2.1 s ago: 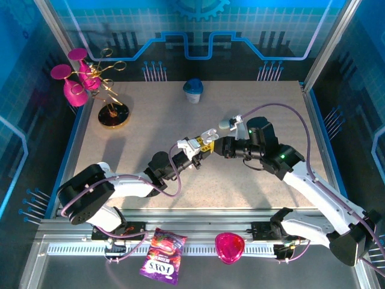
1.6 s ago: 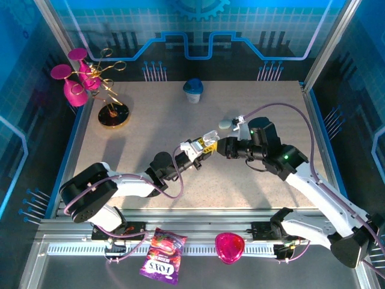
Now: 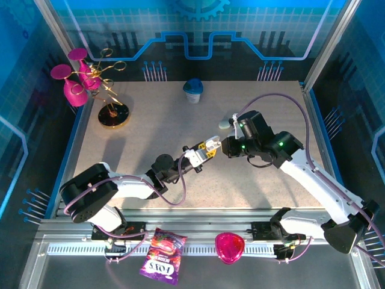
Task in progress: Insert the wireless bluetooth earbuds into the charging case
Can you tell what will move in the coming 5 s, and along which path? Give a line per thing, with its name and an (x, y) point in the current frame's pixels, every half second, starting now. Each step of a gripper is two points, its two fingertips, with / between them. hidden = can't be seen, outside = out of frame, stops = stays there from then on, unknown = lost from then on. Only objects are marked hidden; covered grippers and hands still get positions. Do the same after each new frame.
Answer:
white charging case: (213, 143) (213, 144) (214, 145) (214, 145) (214, 146) (205, 144) (195, 141) (185, 139) stops
white earbud: (217, 143) (217, 144) (217, 146) (215, 155) (214, 164) (214, 164) (213, 162) stops
robot's left gripper: (212, 145)/(215, 148) (213, 146)/(215, 150) (213, 146)/(215, 150) (213, 147)/(215, 150) (213, 147)/(216, 151) (203, 143)/(206, 146) (189, 139)/(192, 142) (185, 141)/(188, 144) stops
robot's right gripper: (224, 146)/(227, 146) (223, 148)/(226, 147) (223, 148)/(226, 148) (221, 150)/(226, 148) (217, 147)/(223, 145) (222, 146)/(233, 144) (217, 152)/(226, 151) (208, 153)/(215, 149) (209, 161)/(215, 157) stops

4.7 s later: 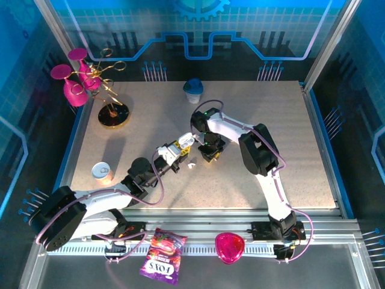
white charging case: (186, 140) (186, 141) (189, 142) (194, 143) (194, 142) (195, 140) (195, 138) (199, 140) (194, 142) (179, 142) (173, 143)
white earbud: (212, 159) (216, 160) hidden hidden hidden hidden hidden (202, 144) (196, 144) (180, 145) (175, 146)
robot's left gripper: (186, 142)/(189, 145) (186, 143)/(189, 146) (187, 144)/(190, 147) (194, 146)/(196, 149) (196, 144)/(199, 147) (197, 143)/(199, 146) (197, 141)/(200, 144) (200, 142)/(202, 145) (194, 144)/(196, 147) (179, 143)/(182, 147) (174, 145)/(177, 149)
robot's right gripper: (211, 161)/(215, 158) (212, 161)/(215, 158) (217, 152)/(221, 150) (205, 142)/(209, 140) (199, 140)/(202, 138) (199, 140)/(202, 138) (197, 140)/(204, 136) (201, 134)/(214, 127) (205, 132)/(219, 128) (198, 147)/(211, 144) (185, 159)/(193, 155)

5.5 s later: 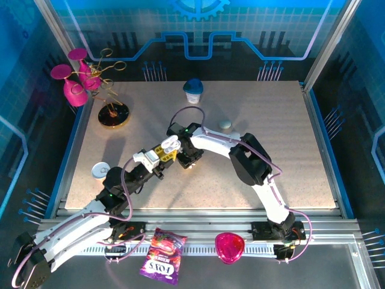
white charging case: (171, 144) (171, 144) (173, 144) (173, 144) (179, 144) (185, 141) hidden hidden hidden hidden (185, 137)
white earbud: (172, 147) (172, 147) (174, 147) (174, 147) (180, 146) (183, 145) hidden hidden hidden hidden hidden
robot's left gripper: (172, 146)/(175, 149) (172, 146)/(175, 149) (173, 146)/(176, 149) (173, 145)/(176, 149) (179, 146)/(182, 148) (187, 144)/(190, 147) (189, 144)/(191, 147) (189, 144)/(191, 147) (188, 144)/(190, 147) (188, 143)/(190, 146) (188, 140)/(190, 143)
robot's right gripper: (187, 165)/(193, 161) (188, 167)/(192, 162) (190, 168)/(194, 165) (196, 163)/(199, 161) (204, 145)/(208, 143) (185, 141)/(188, 139) (178, 143)/(181, 140) (177, 143)/(180, 140) (177, 145)/(180, 142) (177, 146)/(182, 140) (181, 141)/(192, 131)

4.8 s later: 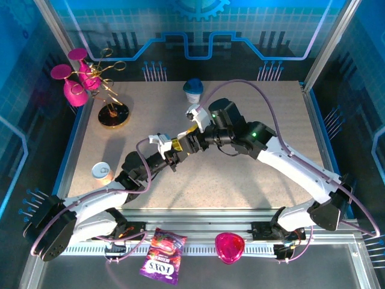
white charging case: (185, 137) (186, 137) (186, 136) (187, 139) (189, 143) (190, 144) (190, 142) (190, 140) (190, 141) (191, 142) (190, 145)
robot's left gripper: (188, 141)/(190, 144) (188, 140)/(190, 143) (188, 140)/(190, 143) (188, 140)/(191, 144) (190, 144)/(192, 147) (192, 149)/(194, 153) (190, 145)/(192, 149) (191, 142)/(193, 145) (191, 142)/(193, 145) (193, 144)/(195, 147) (189, 147)/(191, 148)
robot's right gripper: (180, 142)/(189, 133) (181, 143)/(195, 130) (183, 142)/(197, 130) (186, 137)/(201, 125) (185, 135)/(200, 126) (192, 136)/(208, 130) (194, 139)/(208, 132) (188, 145)/(204, 134) (192, 141)/(207, 133) (192, 135)/(207, 129) (208, 142)/(225, 133)

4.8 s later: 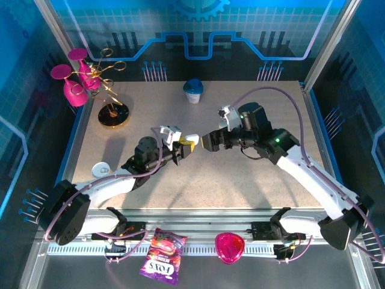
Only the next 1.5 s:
white charging case: (191, 140) (187, 152) (190, 159) (190, 159)
robot's left gripper: (191, 141)/(193, 143) (186, 153)/(190, 153) (180, 157)/(192, 157) (144, 139)/(165, 142)
robot's right gripper: (203, 139)/(219, 132) (211, 146)/(228, 137) (218, 143)/(236, 135) (246, 139)/(267, 137)

